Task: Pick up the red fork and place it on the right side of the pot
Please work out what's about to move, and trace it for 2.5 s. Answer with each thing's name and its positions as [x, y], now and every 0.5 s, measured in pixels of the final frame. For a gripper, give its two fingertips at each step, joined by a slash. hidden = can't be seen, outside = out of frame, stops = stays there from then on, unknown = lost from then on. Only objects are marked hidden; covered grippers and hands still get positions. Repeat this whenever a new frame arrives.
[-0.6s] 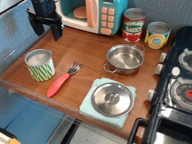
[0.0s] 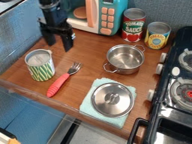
red-handled fork: [64, 80] [64, 80] [64, 80] [64, 80] [69, 73] [79, 56]
green patterned can: [40, 65] [40, 65] [40, 63] [39, 60] stops
black robot gripper: [51, 45]/[68, 51] [52, 67]/[69, 77] [49, 79]/[63, 90] [49, 82]/[62, 91] [57, 78]/[66, 83] [67, 60]/[76, 66]

